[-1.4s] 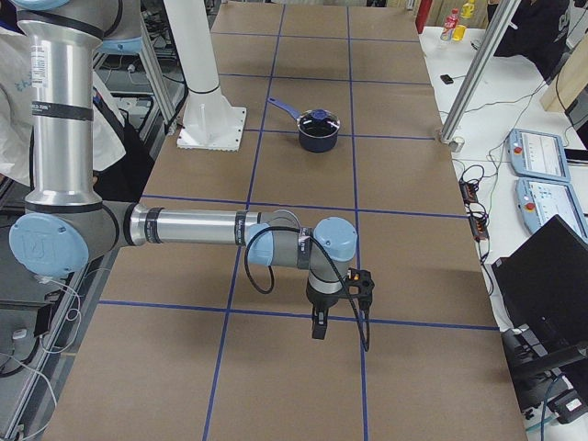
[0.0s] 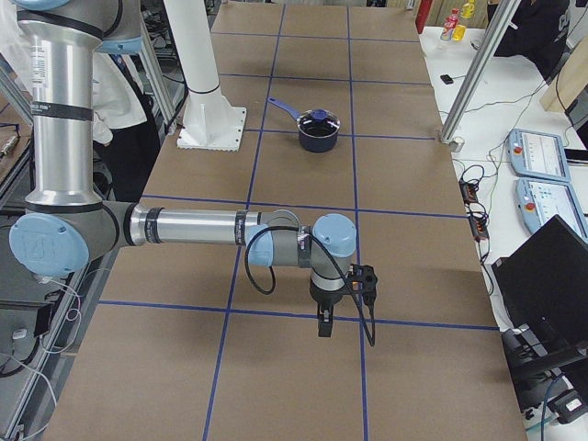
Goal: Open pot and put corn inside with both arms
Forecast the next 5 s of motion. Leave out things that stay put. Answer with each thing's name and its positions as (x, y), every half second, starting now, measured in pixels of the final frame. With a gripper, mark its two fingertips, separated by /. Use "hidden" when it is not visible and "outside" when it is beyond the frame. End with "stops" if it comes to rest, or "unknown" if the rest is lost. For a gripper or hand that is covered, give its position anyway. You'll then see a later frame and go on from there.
robot's left gripper: outside outside outside (336, 3)/(332, 9) (326, 34)/(326, 42) (317, 67)/(318, 77) (322, 94)/(325, 105) (318, 104)/(321, 116) (317, 107)/(320, 119) stops
robot's right gripper: (323, 301)/(323, 333) (346, 285)/(354, 317) (352, 265)/(361, 294) (350, 253)/(359, 281) (346, 254)/(353, 281) (343, 256)/(349, 283) stops

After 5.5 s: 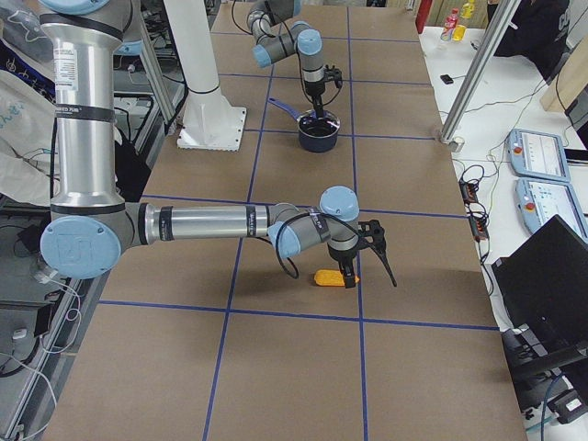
glass lid with blue knob: (319, 121) (318, 121) (319, 112) (320, 88) (322, 64) (320, 55) (318, 52) (319, 59) stops
robot's left gripper: (317, 112)/(320, 124) (317, 114)/(319, 123) (315, 108)/(316, 116) (318, 85)/(316, 92) (323, 57)/(319, 65) (323, 43)/(318, 50) (322, 48)/(316, 54) (322, 54)/(316, 59) (323, 54)/(315, 60) (335, 36)/(328, 44) (337, 13)/(333, 20)

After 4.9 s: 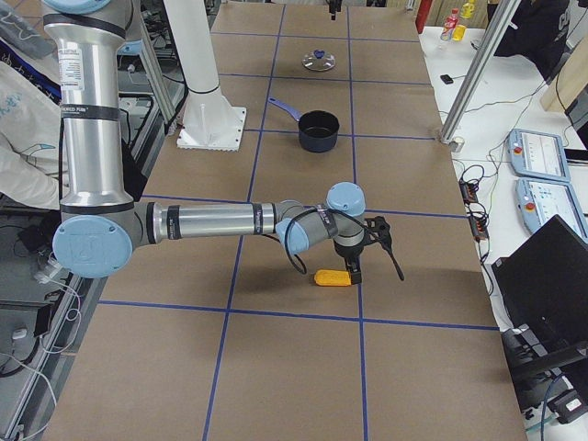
yellow corn cob: (335, 278) (335, 278) (335, 278) (336, 279) (338, 275) (342, 252) (348, 206) (344, 160) (332, 145) (319, 133) (317, 130)
robot's left gripper: (338, 16)/(333, 24) (334, 0)/(332, 7) outside/(331, 6) outside/(331, 6) outside/(332, 6) outside/(331, 6) (331, 0)/(330, 7) stops
robot's right gripper: (347, 255)/(354, 281) (348, 252)/(355, 278) (351, 257)/(355, 282) (342, 269)/(344, 293) (338, 276)/(340, 288) (345, 252)/(347, 263) (349, 202)/(351, 212) (341, 143)/(340, 151) (325, 120)/(324, 127) (322, 122)/(320, 129) (328, 117)/(326, 132)

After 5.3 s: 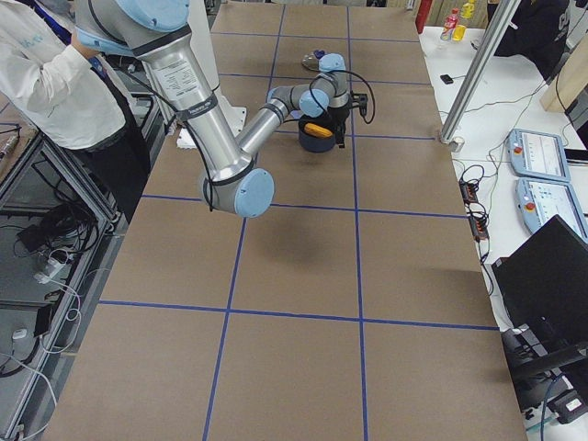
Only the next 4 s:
robot's right gripper: (342, 130)/(340, 146) (364, 181)/(370, 200) (362, 233)/(371, 260) (328, 279)/(332, 311) (318, 295)/(320, 328) stops

